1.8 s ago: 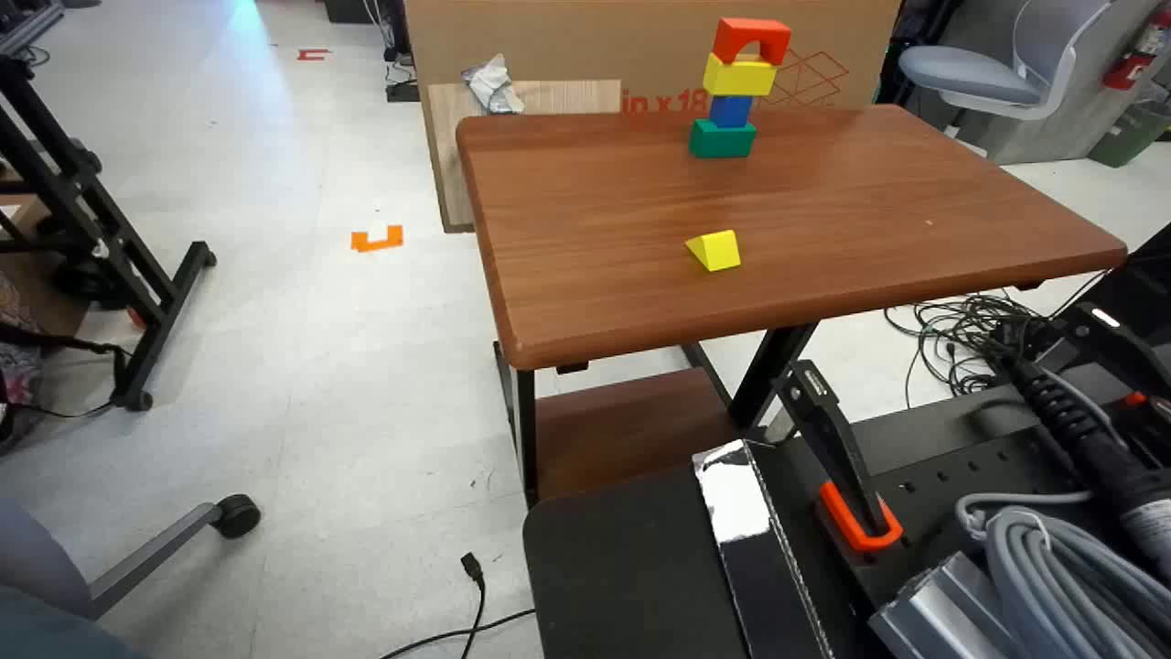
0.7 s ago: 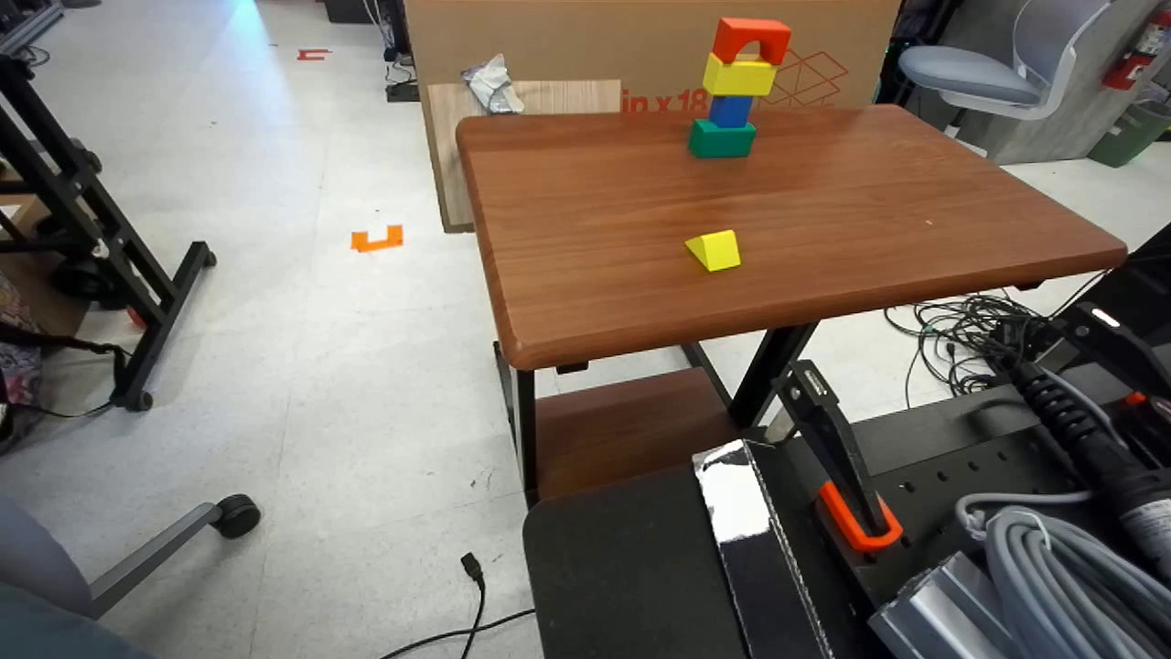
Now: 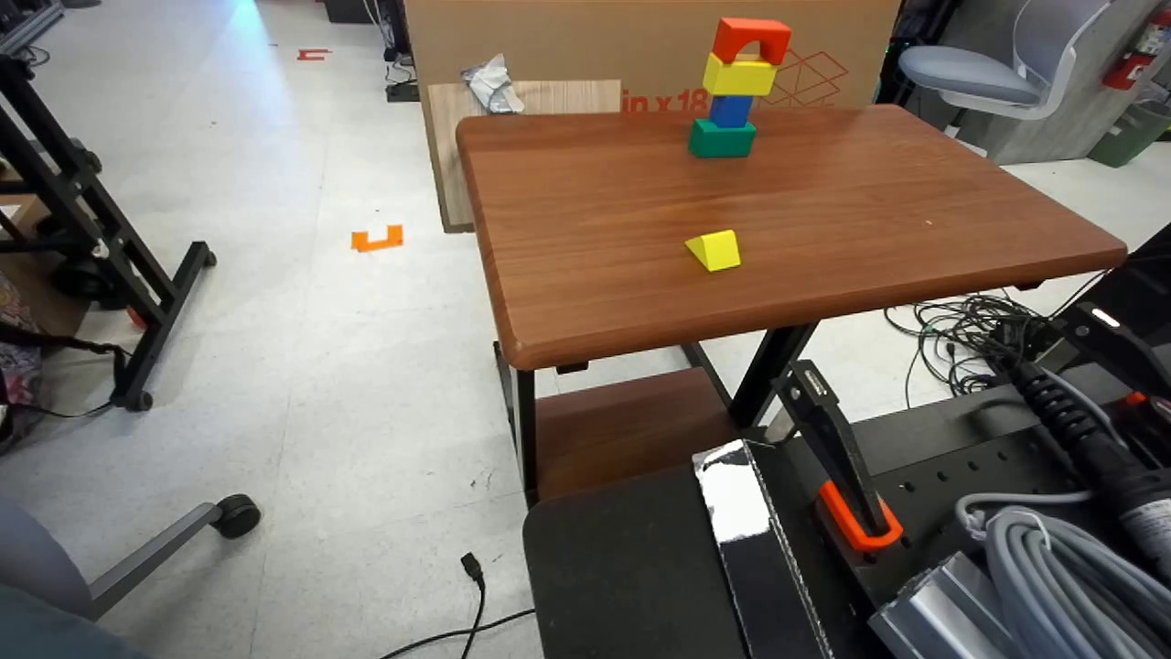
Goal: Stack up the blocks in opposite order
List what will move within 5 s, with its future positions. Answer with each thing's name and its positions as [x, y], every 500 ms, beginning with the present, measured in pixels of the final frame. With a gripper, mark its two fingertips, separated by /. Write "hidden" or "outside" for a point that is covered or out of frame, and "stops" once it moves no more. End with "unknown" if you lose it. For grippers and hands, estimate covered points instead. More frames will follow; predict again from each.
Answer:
red arch block: [752, 42] [752, 42] [752, 42] [752, 42] [752, 42] [752, 42] [752, 42] [752, 42] [752, 42] [756, 45] [778, 59]
gripper: outside outside outside outside outside outside outside outside [797, 25]/[710, 23] [782, 42]/[713, 46] [780, 37]/[721, 40]

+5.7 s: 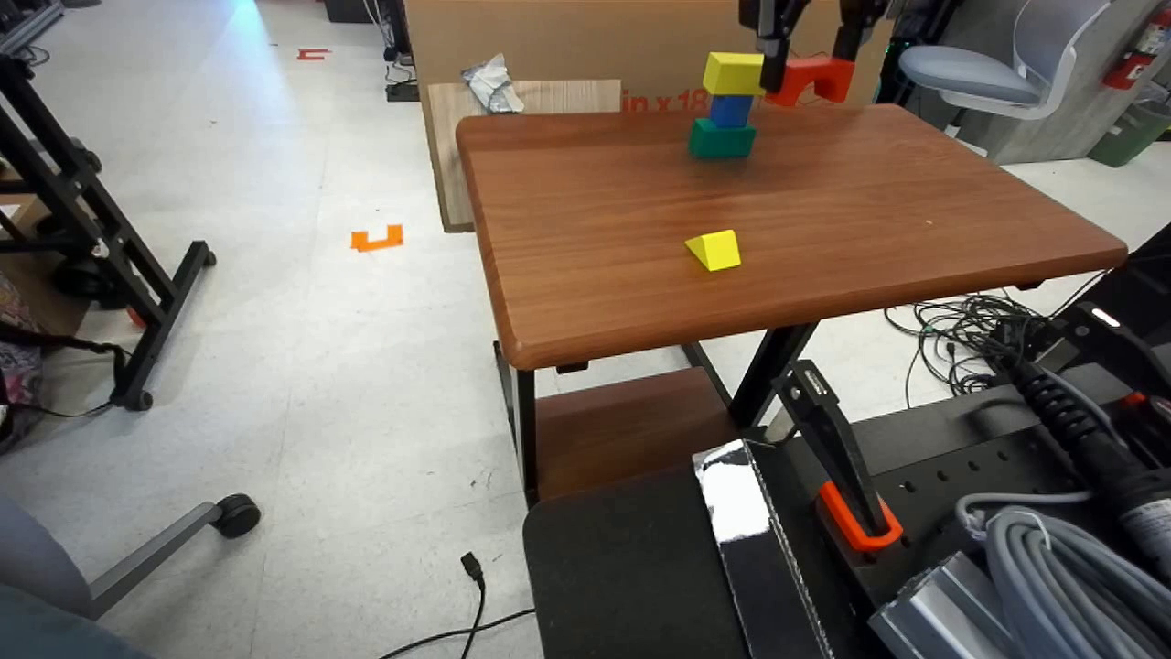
red arch block: [811, 79] [811, 126] [812, 173] [812, 198] stops
gripper: [834, 81]/[774, 91] [854, 163]/[797, 173] [837, 195]/[784, 206] [840, 193]/[775, 205] [847, 121]/[766, 128] [826, 42]/[739, 35] [800, 46]/[715, 39] [781, 59]/[700, 53] [781, 67]/[700, 62] [779, 75]/[713, 71] [777, 76]/[721, 73]

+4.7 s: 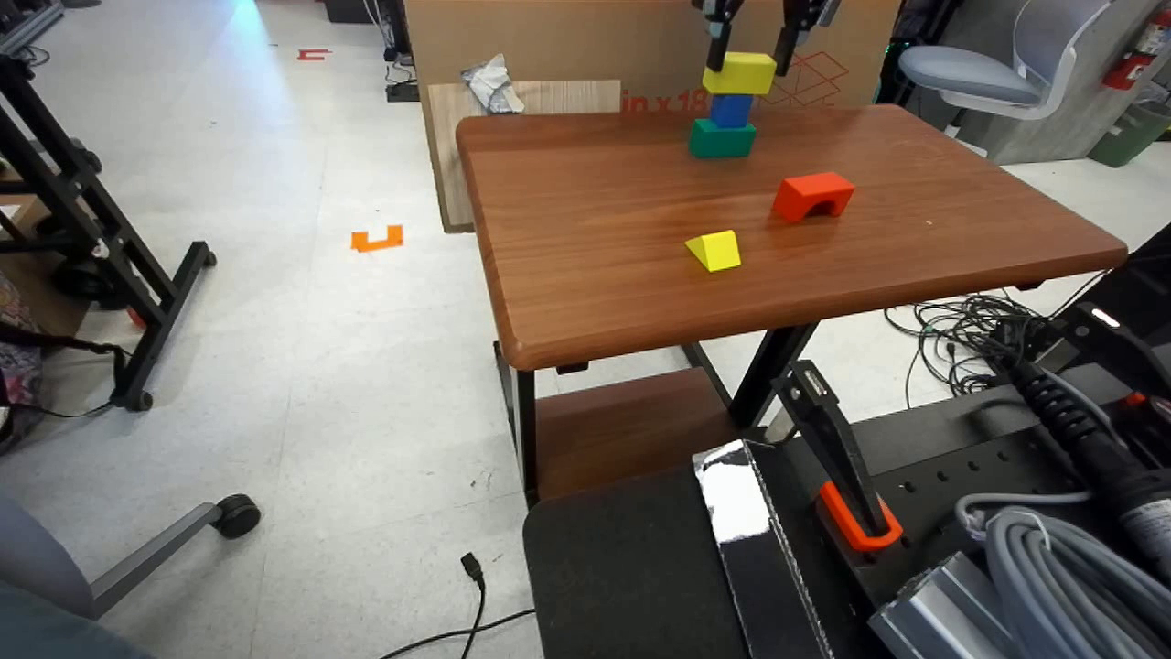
yellow rectangular block: [739, 73] [759, 66] [797, 74] [852, 109] [852, 141] [851, 160] [846, 166] stops
gripper: [774, 77]/[718, 74] [781, 73]/[725, 72] [843, 62]/[783, 65] [896, 106]/[834, 112] [893, 145]/[833, 152] [893, 158]/[834, 165] [888, 167]/[829, 174] [882, 165]/[817, 171] [891, 119]/[807, 126] [874, 44]/[788, 46] [813, 65]/[734, 67]

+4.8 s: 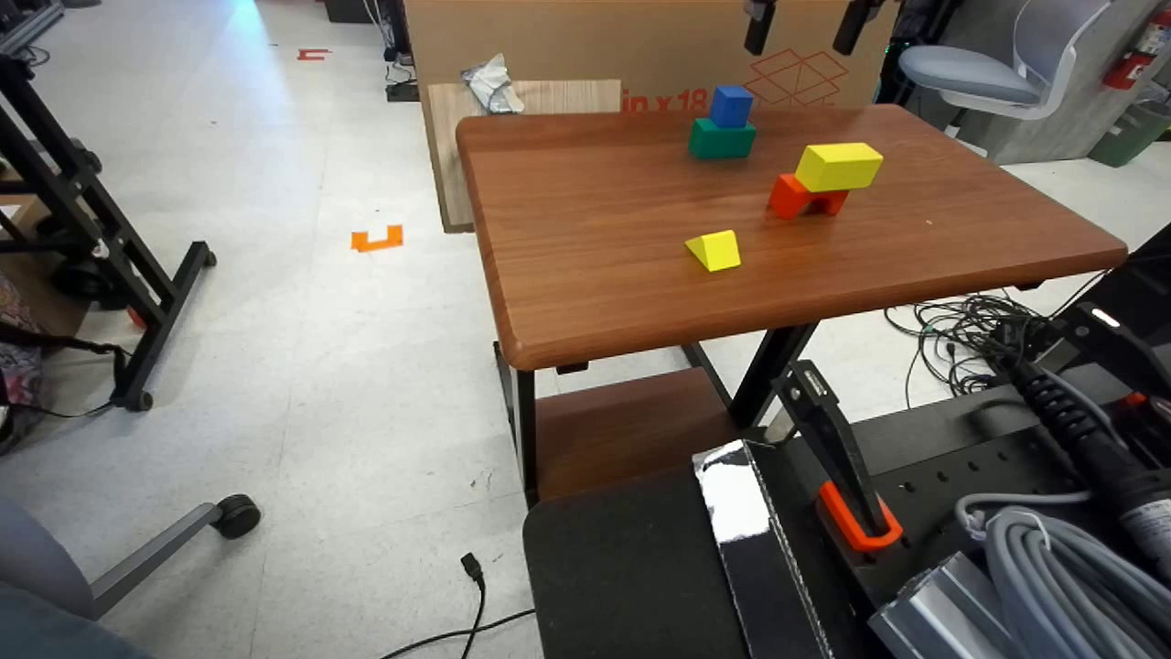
blue cube block: [730, 108] [730, 108] [730, 108] [732, 100] [765, 93] [829, 101] [869, 125] [871, 127] [872, 130] stops
gripper: [837, 54]/[755, 56] [789, 80]/[713, 82] [754, 121]/[703, 124] [739, 112]/[713, 113] [771, 108]/[743, 110] [840, 115]/[809, 118] [876, 144]/[844, 147] [876, 143]/[844, 146] [878, 146]/[846, 149] [881, 151]/[842, 154] [915, 117]/[829, 122]

